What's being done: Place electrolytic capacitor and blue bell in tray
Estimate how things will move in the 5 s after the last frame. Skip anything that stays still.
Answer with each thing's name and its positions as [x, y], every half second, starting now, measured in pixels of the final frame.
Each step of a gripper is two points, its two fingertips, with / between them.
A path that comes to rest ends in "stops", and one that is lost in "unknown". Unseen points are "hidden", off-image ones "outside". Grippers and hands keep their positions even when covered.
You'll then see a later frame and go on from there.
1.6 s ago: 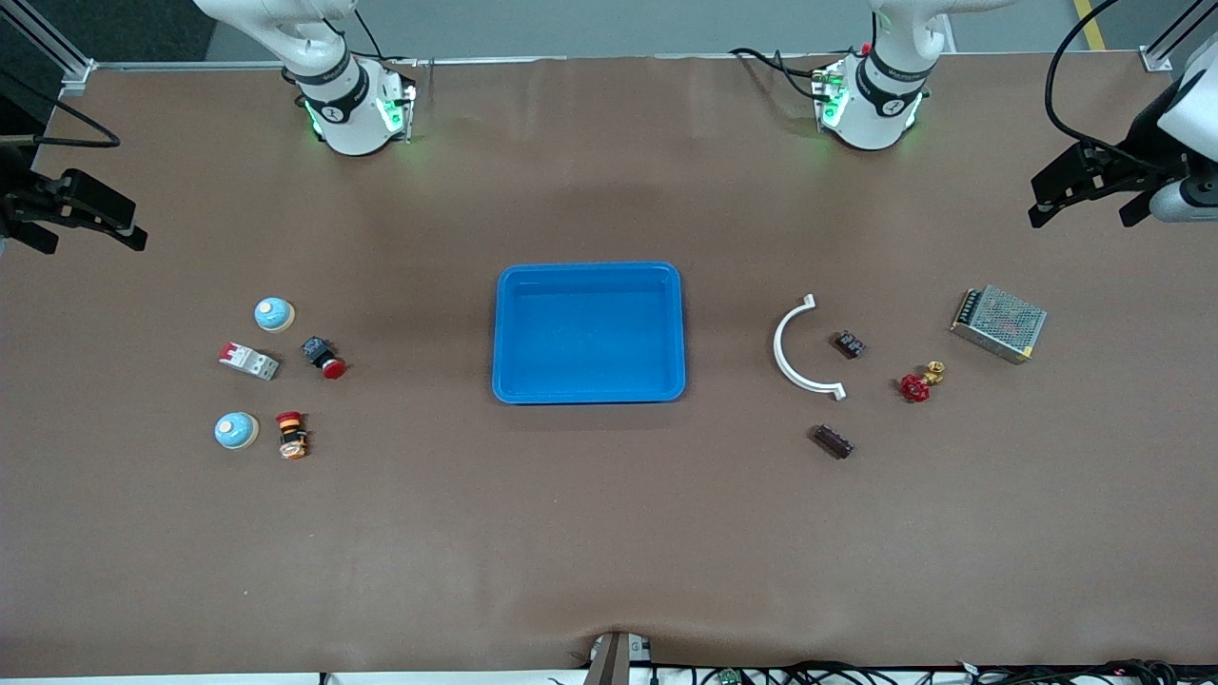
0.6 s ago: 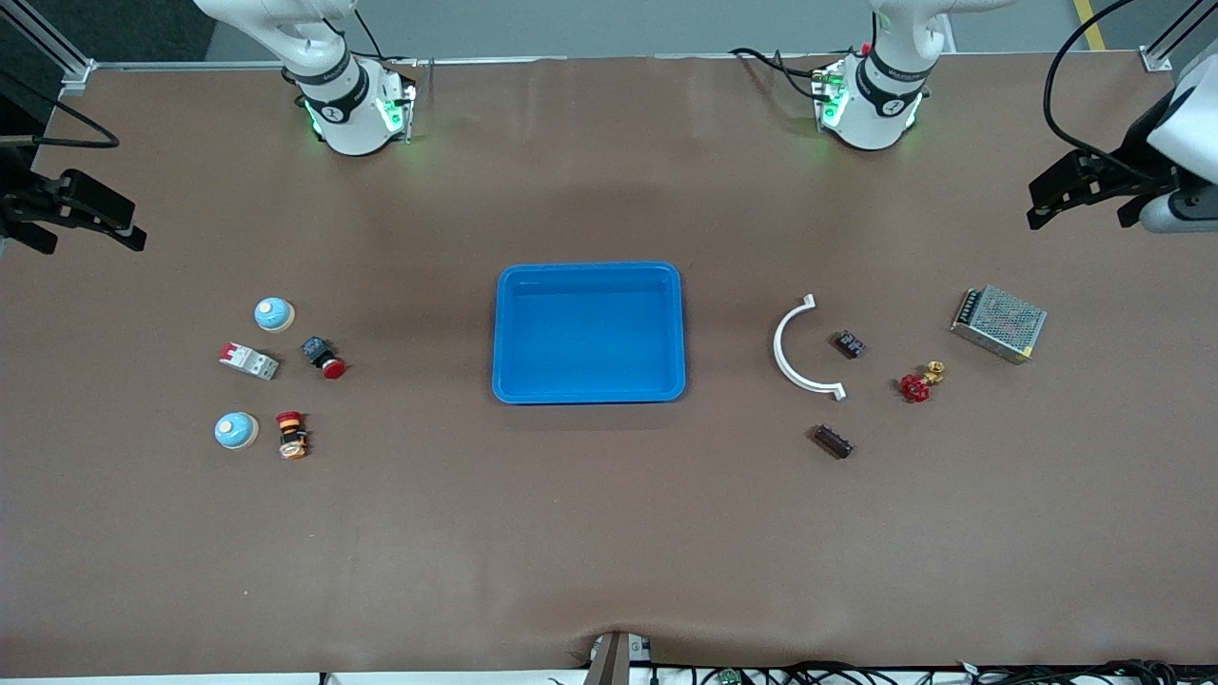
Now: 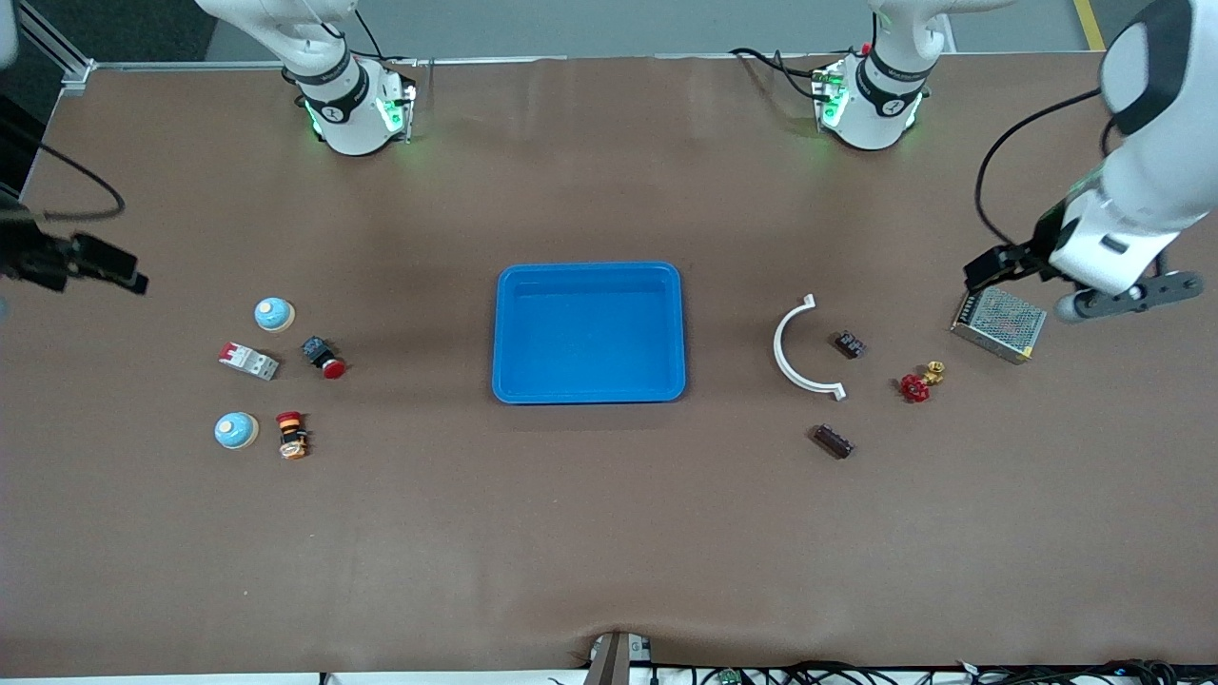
blue bell: [236, 430] [236, 430] [236, 430] [236, 430] [236, 430] [236, 430] [239, 427] [321, 408] [415, 386] [510, 365] [527, 363]
robot's left gripper: [970, 291]/[1035, 277] [913, 326]/[967, 308] [855, 354]/[899, 328] [838, 354]/[873, 331] [835, 349]/[863, 327] [836, 347]/[859, 328] [839, 347]/[859, 330] [839, 348]/[859, 332] [841, 348]/[854, 338] [815, 360]/[827, 347] [744, 351]/[756, 337]
robot's right gripper: [71, 289]/[145, 291] [138, 370]/[199, 375] [163, 412]/[217, 419] [199, 423]/[248, 429] [214, 423]/[261, 429] [216, 427]/[258, 431] [221, 426]/[253, 428] [298, 405]/[326, 417] [414, 394]/[439, 413] [499, 356]/[524, 376] [525, 343]/[551, 361]

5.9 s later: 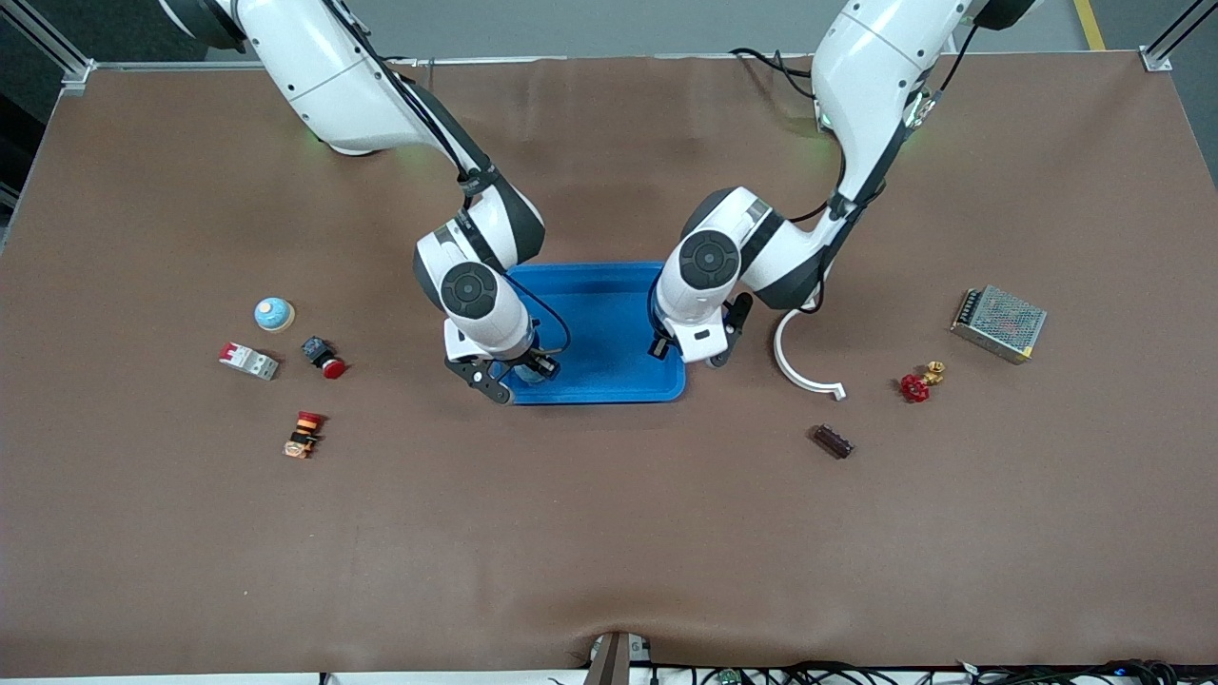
robot's left gripper: [661, 343]/[669, 327] [644, 333]/[649, 317] [638, 324]/[643, 308] [634, 328]/[644, 299] [639, 344]/[655, 298] [713, 393]/[733, 344] [797, 427]/[818, 378] [837, 454]/[858, 412] [831, 461]/[849, 422] [827, 452]/[837, 430] [820, 447]/[827, 433]
robot's right gripper: [520, 354]/[546, 372] [517, 348]/[555, 375] [460, 341]/[507, 365] [308, 387]/[368, 389] [256, 384]/[314, 383] [223, 328]/[278, 334] [224, 310]/[274, 316] [232, 304]/[280, 311] [250, 311]/[295, 317] [257, 315]/[289, 319] [257, 303]/[288, 308]

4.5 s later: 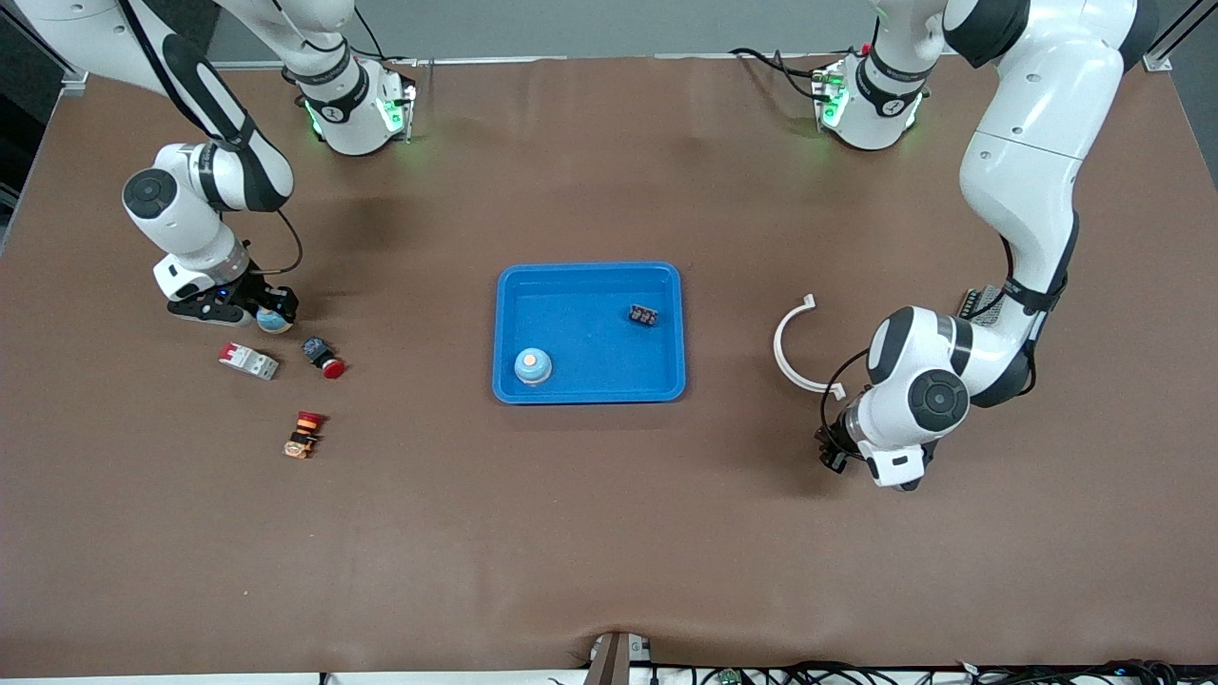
blue bell: [274, 314] [274, 304] [300, 284] [375, 281] [450, 288] [495, 298] [519, 302] [534, 300] [540, 303] stops
dark brown electrolytic capacitor: [832, 441] [826, 440] [768, 415] [702, 384] [660, 362] [647, 356] stops
robot's left gripper: [827, 452]/[837, 430] [820, 447]/[827, 433] [765, 427]/[772, 412] [692, 393]/[694, 377] [648, 361]/[648, 345] [641, 363]/[640, 348] [637, 359]/[637, 344] [641, 374]/[639, 336] [666, 401]/[666, 350] [731, 434]/[739, 379] [793, 434]/[816, 378]
robot's right gripper: [257, 315]/[289, 319] [257, 303]/[288, 308] [292, 272]/[319, 281] [356, 279]/[381, 292] [443, 276]/[469, 291] [485, 288]/[511, 306] [507, 295]/[532, 314] [522, 289]/[547, 308] [531, 289]/[555, 308] [532, 296]/[556, 315] [534, 299]/[558, 318]

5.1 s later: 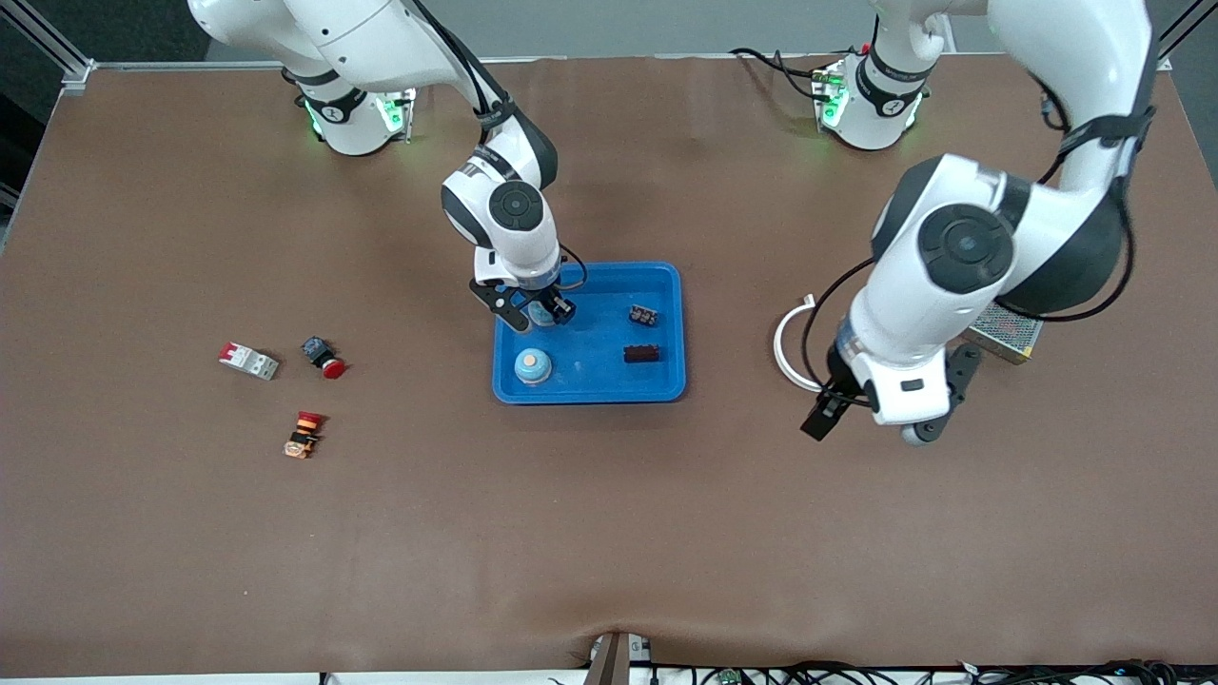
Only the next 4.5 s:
robot's left gripper: [814, 426]/[847, 374] [891, 398]/[947, 359] [934, 345]/[1009, 323] [1009, 282]/[1093, 275] [1023, 248]/[1110, 246] [1010, 234]/[1094, 234] [1009, 234]/[1093, 234] [1021, 237]/[1105, 235] [1043, 241]/[1127, 236] [1047, 241]/[1132, 236]
robot's right gripper: [534, 299]/[558, 319] [525, 298]/[558, 324] [516, 297]/[552, 327] [456, 296]/[503, 317] [276, 327]/[338, 330] [169, 330]/[233, 331] [102, 284]/[173, 294] [43, 231]/[117, 244] [32, 228]/[109, 241] outside/[72, 230]

